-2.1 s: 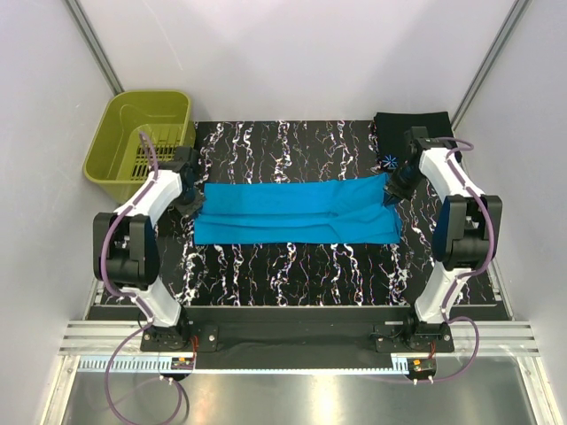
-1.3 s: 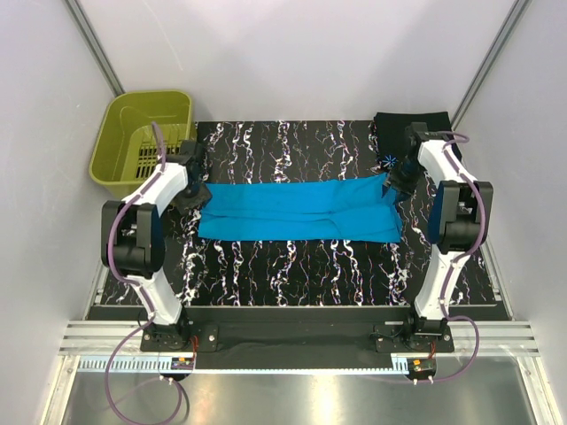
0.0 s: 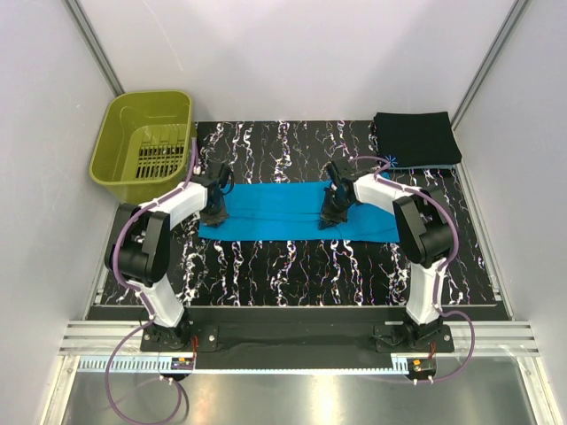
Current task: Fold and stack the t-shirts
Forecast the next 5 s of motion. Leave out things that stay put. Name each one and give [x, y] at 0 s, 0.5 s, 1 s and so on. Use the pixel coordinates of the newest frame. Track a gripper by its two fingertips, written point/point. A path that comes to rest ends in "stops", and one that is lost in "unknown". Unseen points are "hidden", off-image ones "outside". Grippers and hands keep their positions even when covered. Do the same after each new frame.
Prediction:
blue t-shirt: [301, 210] [300, 210] [300, 210] [298, 214] [295, 223] [288, 225] [291, 216] [309, 211] stops
left gripper: [211, 227]/[220, 224] [208, 231]/[217, 228] [215, 212]/[225, 210] [221, 213]/[231, 211] [224, 241]/[232, 239] [240, 268]/[248, 266] [282, 274]/[291, 271] [320, 267]/[328, 264] [286, 273]/[300, 271] [253, 280]/[272, 279] [249, 285]/[269, 284]
right gripper: [320, 228]/[328, 228] [317, 212]/[325, 213] [325, 206]/[333, 207] [334, 203]/[342, 205] [343, 205]/[351, 207] [331, 186]/[338, 189] [310, 160]/[318, 162] [309, 159]/[317, 162] [320, 209]/[331, 216] [330, 259]/[345, 270] [331, 283]/[349, 296]

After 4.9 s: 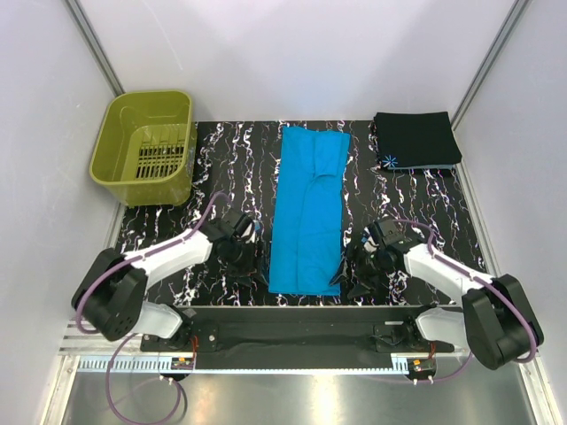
blue t-shirt: [309, 211] [309, 211] [309, 212] [311, 219] [311, 224] [312, 200] [312, 193] stops
left gripper: [247, 284]/[268, 284] [255, 286]/[274, 282] [263, 287]/[276, 284] [268, 294]/[271, 292] [276, 297]/[280, 295] [279, 226]/[282, 224] [277, 200]/[281, 198] [278, 201]/[282, 198] [268, 194]/[282, 191] [272, 226]/[289, 220] [275, 248]/[288, 232]
right gripper: [330, 283]/[349, 297] [331, 283]/[347, 293] [333, 285]/[344, 292] [341, 294]/[346, 297] [344, 294]/[349, 297] [344, 218]/[348, 221] [342, 195]/[346, 197] [343, 193]/[348, 196] [348, 191]/[361, 199] [337, 210]/[355, 221] [343, 231]/[356, 246]

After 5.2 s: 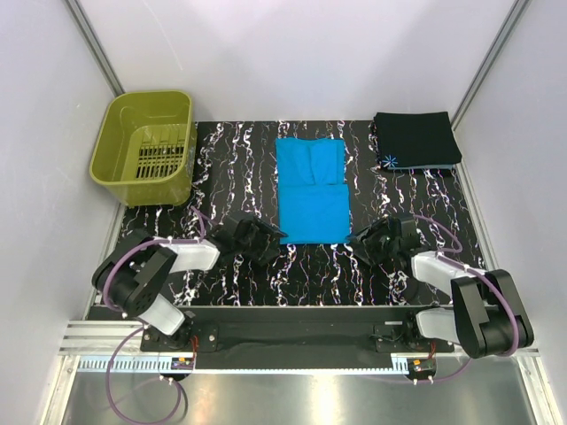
blue t-shirt: [313, 191] [313, 191] [313, 192] [312, 200] [310, 212] [309, 224] [308, 221] [307, 213] [304, 205] stops
left gripper: [276, 255]/[288, 236] [282, 250]/[288, 235] [284, 247]/[288, 240] [282, 244]/[286, 240] [279, 240]/[283, 236] [275, 236]/[280, 232] [273, 213]/[277, 209] [273, 189]/[278, 186] [267, 179]/[274, 173] [264, 180]/[277, 172] [277, 184]/[288, 178]
right gripper: [346, 238]/[357, 255] [344, 233]/[353, 248] [344, 237]/[349, 245] [346, 236]/[350, 241] [349, 232]/[353, 237] [352, 228]/[356, 232] [346, 205]/[350, 209] [343, 183]/[347, 187] [344, 171]/[351, 177] [337, 163]/[349, 171] [319, 174]/[327, 180]

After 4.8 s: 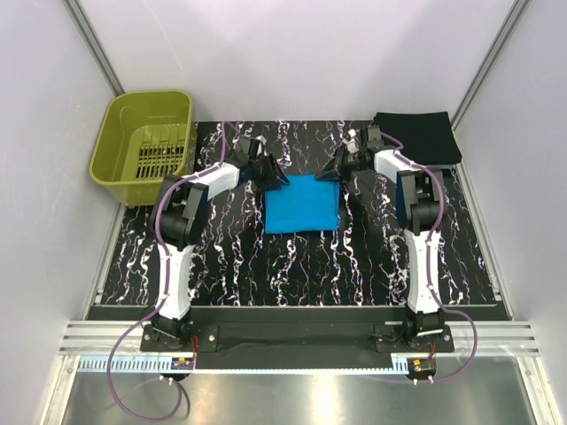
left gripper: [279, 189]/[290, 182] [282, 180]/[292, 174] [307, 185]/[317, 179] [319, 193]/[327, 186] [320, 214]/[329, 203] [322, 234]/[330, 220] [325, 245]/[332, 232] [325, 246]/[331, 237] [321, 241]/[327, 233] [319, 236]/[324, 228] [317, 231]/[323, 224]
right gripper: [315, 176]/[325, 181] [321, 179]/[328, 186] [316, 206]/[324, 211] [322, 213]/[333, 218] [337, 199]/[353, 206] [351, 184]/[374, 194] [357, 177]/[381, 188] [351, 174]/[375, 185] [339, 182]/[363, 194] [328, 191]/[350, 204] [320, 199]/[338, 211]

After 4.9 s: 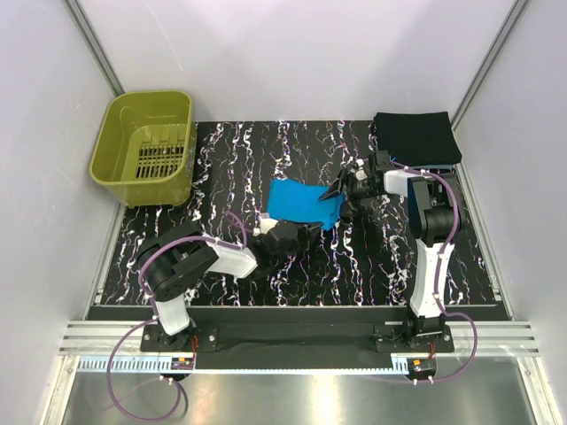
blue t-shirt: [305, 204] [308, 209] [348, 212] [397, 178] [398, 148] [396, 134] [392, 129] [389, 127] [393, 129] [404, 135] [408, 135]
left gripper: [317, 231]/[322, 224] [317, 235]/[323, 228] [304, 245]/[314, 238] [287, 252]/[299, 245] [281, 243]/[294, 238] [283, 238]/[296, 233] [285, 237]/[297, 233] [287, 237]/[299, 232] stops
right gripper: [319, 198]/[339, 212] [331, 204]/[340, 205] [367, 199]/[373, 199] [402, 157]/[408, 158] [402, 130]/[408, 131] [401, 120]/[407, 122] [401, 116]/[407, 118] [400, 114]/[406, 116] [404, 116]/[411, 118] [413, 119]/[420, 121] [418, 120]/[424, 122]

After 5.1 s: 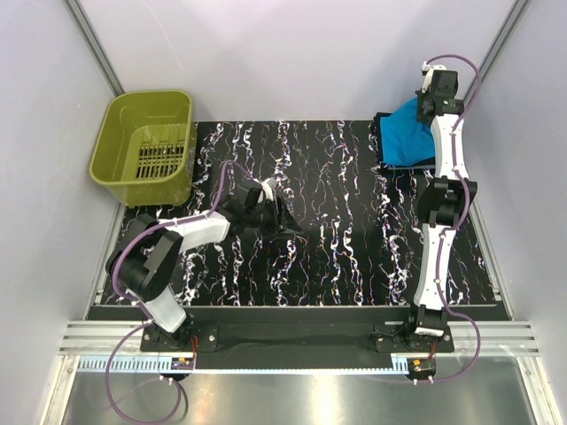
left gripper: [291, 236]/[303, 232] [291, 226]/[304, 222] [288, 224]/[300, 220] [290, 222]/[303, 217] [295, 224]/[307, 219] [293, 218]/[306, 212] [295, 215]/[307, 209] [294, 213]/[307, 207] [295, 211]/[307, 205] [295, 209]/[303, 202] [293, 209]/[302, 203]
right gripper: [418, 120]/[424, 122] [418, 124]/[424, 126] [418, 118]/[433, 124] [431, 112]/[444, 118] [432, 152]/[441, 160] [442, 148]/[450, 158] [445, 143]/[453, 153] [448, 117]/[456, 129] [433, 112]/[441, 125] [430, 123]/[435, 134] [430, 124]/[435, 135]

